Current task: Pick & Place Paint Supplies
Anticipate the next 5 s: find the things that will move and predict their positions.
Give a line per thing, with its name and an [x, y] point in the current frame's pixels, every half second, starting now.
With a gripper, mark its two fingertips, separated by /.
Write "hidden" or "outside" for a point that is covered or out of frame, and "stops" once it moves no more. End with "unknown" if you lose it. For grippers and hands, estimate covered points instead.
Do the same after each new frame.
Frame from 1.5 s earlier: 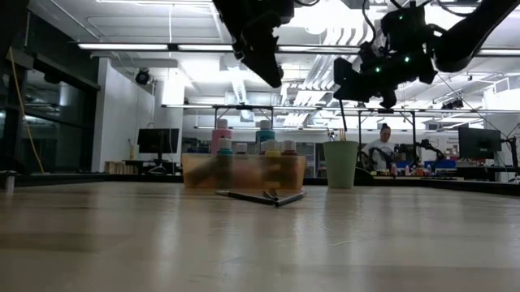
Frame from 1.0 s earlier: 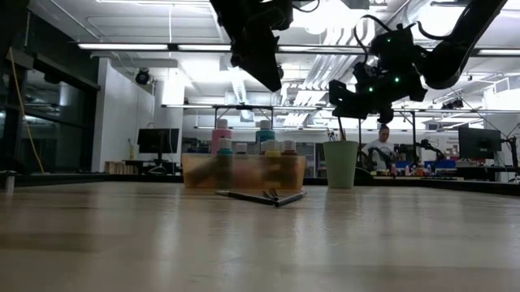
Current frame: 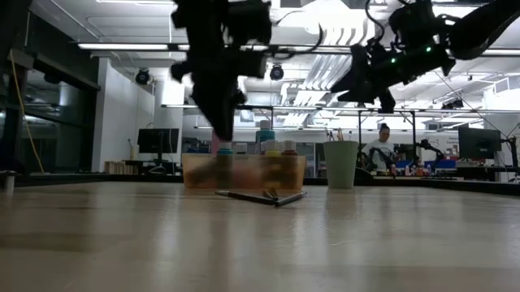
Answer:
black paintbrush: [245, 197] [245, 197] [245, 197] [245, 197] [245, 197] [247, 196] [257, 175] [297, 106] [331, 72] [344, 60] [345, 59]
black paintbrush with silver ferrule: [291, 199] [291, 199] [291, 199] [291, 199] [291, 199] [291, 199] [306, 199] [379, 201] [437, 202] [487, 204] hidden
paintbrush with orange bristles: [273, 194] [273, 194] [273, 194] [273, 194] [273, 194] [273, 194] [276, 194] [284, 193] stops
fine-tipped black paintbrush: [269, 195] [269, 195] [269, 195] [269, 195] [269, 195] [269, 195] [273, 195] [283, 195] stops
robot's left gripper: [228, 138]/[224, 136] [223, 166]/[215, 167] [222, 187]/[213, 188] [221, 187]/[211, 188] [217, 200]/[207, 201] [204, 202]/[203, 202] [221, 168]/[221, 168] [263, 102]/[263, 102] [305, 60]/[305, 60] [316, 51]/[316, 51] [311, 54]/[311, 54]
robot's right gripper: [330, 93]/[337, 100] [333, 85]/[338, 94] [332, 85]/[337, 94] [332, 85]/[337, 94] [332, 85]/[337, 94] [332, 84]/[336, 94] [329, 75]/[332, 87] [328, 54]/[328, 71] [329, 55]/[330, 76] [321, 48]/[320, 68] [318, 56]/[318, 57]

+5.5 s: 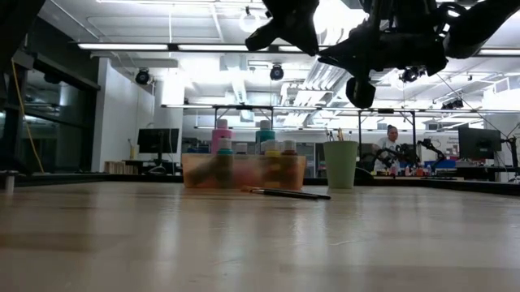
black paintbrush: [344, 60] [342, 84] [340, 106] [340, 125] [339, 145] [339, 157] stops
robot's left gripper: [313, 53]/[311, 55] [287, 57]/[285, 62] [282, 92]/[284, 90] [285, 103]/[288, 100] [282, 104]/[285, 101] [286, 102]/[289, 99] [291, 99]/[292, 97] [290, 95]/[288, 91] [281, 60]/[277, 53] [239, 58]/[236, 51] [233, 61]/[230, 54]
robot's right gripper: [318, 56]/[318, 57] [319, 76]/[319, 77] [338, 90]/[339, 91] [335, 110]/[336, 110] [334, 117]/[343, 121] [344, 88]/[351, 102] [374, 95]/[384, 111] [420, 131]/[433, 138] [476, 125]/[486, 126] outside outside

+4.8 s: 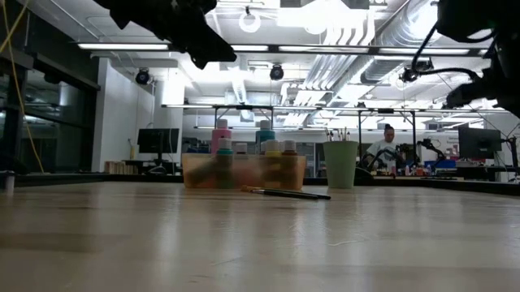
robot's left gripper: [235, 58]/[232, 52] [231, 63]/[228, 57] [230, 65]/[226, 58] [229, 66]/[225, 59] [227, 68]/[224, 61] stops
robot's right gripper: outside outside [489, 153]/outside [497, 157]/outside [513, 157]/outside outside outside outside outside [513, 208]/[513, 208] [500, 204]/[500, 204]

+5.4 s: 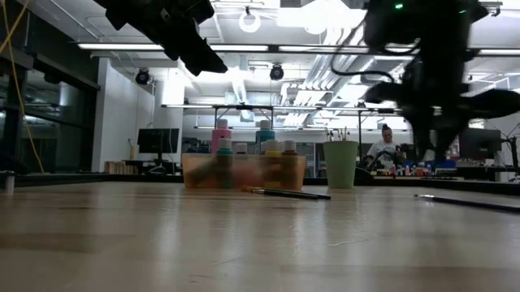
black paintbrush with silver ferrule: [471, 204] [454, 204] [438, 204] [441, 204] [442, 204] [442, 204] [444, 204] [464, 204] [489, 206] [499, 206] [498, 205]
robot's right gripper: [433, 166]/[442, 166] [379, 171]/[405, 177] [364, 162]/[383, 169] [359, 158]/[374, 158] [381, 177]/[394, 174] [383, 184]/[396, 181] [397, 196]/[410, 193] [390, 197]/[404, 194] [434, 180]/[451, 177] [462, 201]/[482, 198] [467, 210]/[480, 209]

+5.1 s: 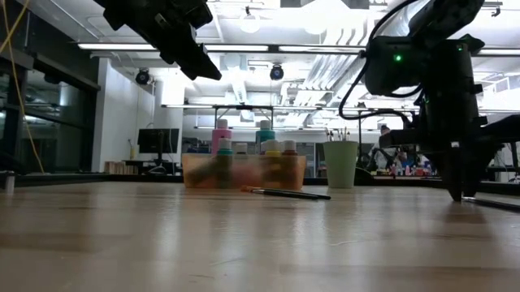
black paintbrush with silver ferrule: [497, 205] [473, 194] [400, 149] [345, 104] [341, 116] [339, 151] [338, 157] stops
robot's left gripper: [220, 77]/[215, 71] [220, 77]/[215, 71] [220, 77]/[215, 71] [220, 78]/[217, 71] [219, 82]/[219, 74] [219, 88]/[221, 82] [222, 131]/[224, 127] [239, 167]/[236, 168] [249, 174]/[244, 177] [246, 175]/[240, 179] [246, 186]/[239, 190]
robot's right gripper: [469, 210]/[478, 210] [467, 210]/[468, 210] [375, 134]/[375, 134] [341, 68]/[341, 68] [341, 90]/[341, 90] [330, 104]/[336, 105] [325, 108]/[336, 114] [336, 92]/[346, 99] [339, 91]/[348, 99] [341, 93]/[350, 100] [342, 95]/[351, 102]

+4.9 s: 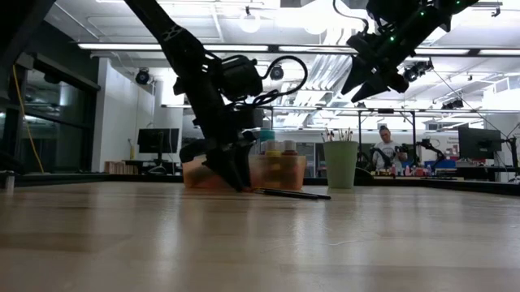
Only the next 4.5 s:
paintbrush with orange bristles: [286, 193] [286, 193] [290, 193] [306, 150] [320, 123] [334, 99] [346, 83] [351, 78] [354, 77] [349, 83]
robot's left gripper: [247, 186]/[240, 190] [240, 190]/[234, 192] [236, 192]/[236, 192] [258, 156]/[258, 156] [277, 103]/[277, 103] [299, 79]/[299, 79] [308, 68]/[308, 68] [314, 61]/[314, 61] [314, 60]/[314, 60] [308, 54]/[306, 61]
robot's right gripper: [342, 95]/[351, 102] [342, 95]/[351, 102] [342, 95]/[351, 102] [338, 84]/[344, 96] [338, 72]/[339, 86] [324, 60]/[325, 77] [325, 62]/[326, 78] [324, 61]/[325, 78] [322, 65]/[322, 67] [322, 73]/[322, 74]

